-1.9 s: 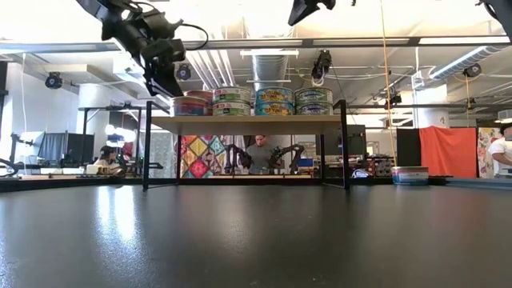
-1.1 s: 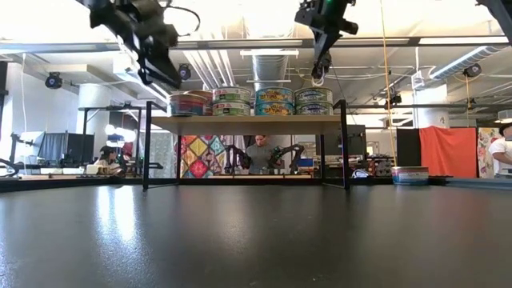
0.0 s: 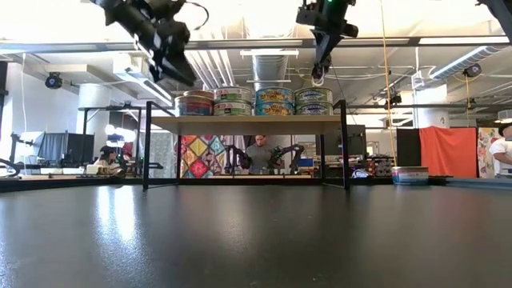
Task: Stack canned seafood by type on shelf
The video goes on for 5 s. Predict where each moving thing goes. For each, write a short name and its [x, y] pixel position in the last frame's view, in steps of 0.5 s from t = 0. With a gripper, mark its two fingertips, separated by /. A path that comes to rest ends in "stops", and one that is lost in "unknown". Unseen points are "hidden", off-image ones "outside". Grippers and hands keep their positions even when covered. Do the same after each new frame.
blue and pink salmon can: [410, 175] [410, 175] [410, 175] [413, 175] [426, 176] [433, 177] [445, 180] [453, 182] [411, 183] [297, 186] [240, 188]
left gripper: [194, 85]/[175, 83] [155, 64]/[160, 57] [146, 66]/[152, 58] [144, 75]/[150, 68] [149, 66]/[155, 63] [177, 27]/[180, 37] [204, 9]/[205, 26] outside outside outside outside
right gripper: [315, 66]/[318, 66] [367, 85]/[370, 85] [398, 135]/[401, 135] [403, 170]/[407, 170] [425, 170]/[429, 170] [433, 167]/[437, 167] [442, 134]/[448, 134] [468, 128]/[476, 128] [432, 167]/[439, 167] [330, 174]/[336, 174] [333, 145]/[336, 144]

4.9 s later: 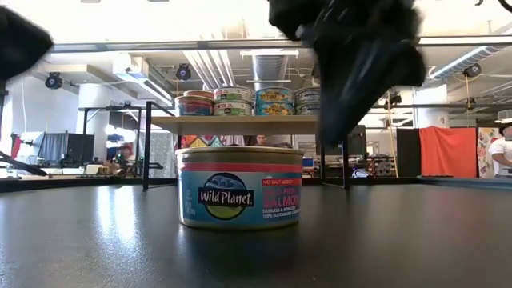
blue and pink salmon can: [240, 188] [240, 188] [240, 188] [239, 188] [231, 185] [237, 173] [210, 100] [174, 12] [177, 34] [180, 56] [186, 72]
left gripper: outside [0, 136]/[82, 126] [60, 179]/[136, 172] [138, 215]/[179, 197] [199, 211]/[208, 186] [230, 197]/[223, 168] [207, 112]/[196, 104] [172, 10]/[160, 29] [172, 32]/[168, 40] [173, 55]/[176, 52] [181, 74]/[184, 67]
right gripper: [327, 146]/[332, 146] [358, 140]/[354, 137] [329, 159]/[324, 155] [319, 188]/[311, 182] [301, 189]/[294, 183] [303, 181]/[295, 175] [271, 107]/[265, 102] [230, 18]/[226, 14] [202, 14]/[200, 11] [175, 10]/[174, 8] [182, 57]/[180, 54]

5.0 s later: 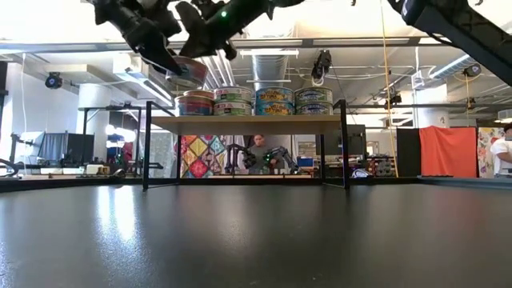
blue and pink salmon can: [186, 72] [193, 82] [196, 87] [195, 87] [198, 88] stops
left gripper: [181, 74]/[184, 67] [190, 83]/[189, 78] [181, 80]/[183, 75] [169, 84]/[170, 74] [174, 92]/[179, 86] [174, 92]/[180, 86] [173, 93]/[178, 87] [174, 94]/[180, 88] [175, 95]/[180, 90] [175, 96]/[180, 91] [173, 101]/[179, 94]
right gripper: [182, 57]/[180, 54] [186, 71]/[184, 69] [192, 79]/[190, 77] [198, 58]/[196, 55] [216, 86]/[214, 83] [214, 75]/[212, 73] [221, 74]/[218, 71] [216, 82]/[213, 80] [197, 71]/[194, 69] [211, 76]/[208, 74] [217, 78]/[214, 76]

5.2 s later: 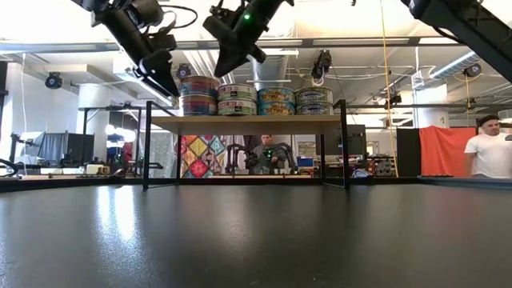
blue and pink salmon can: [199, 86] [194, 85] [191, 86] stops
left gripper: [172, 105]/[178, 95] [159, 92]/[166, 87] [152, 89]/[162, 83] [152, 88]/[160, 82] [155, 78]/[163, 76] [151, 21]/[158, 50] [120, 6]/[137, 35] [124, 22]/[138, 56] [143, 53]/[150, 91] [136, 56]/[149, 87] [129, 58]/[149, 82]
right gripper: [217, 78]/[214, 75] [212, 86]/[210, 83] [213, 81]/[209, 79] [218, 73]/[216, 71] [232, 87]/[229, 85] [220, 54]/[218, 52] [256, 45]/[254, 43] [313, 58]/[310, 56] [372, 80]/[370, 79] [386, 73]/[390, 87] [401, 67]/[410, 95]

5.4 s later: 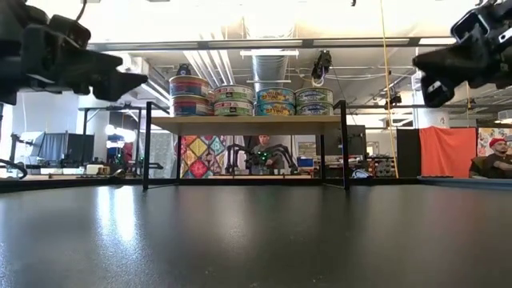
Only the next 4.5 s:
left gripper: [123, 61]/[148, 78] [126, 68]/[151, 85] stops

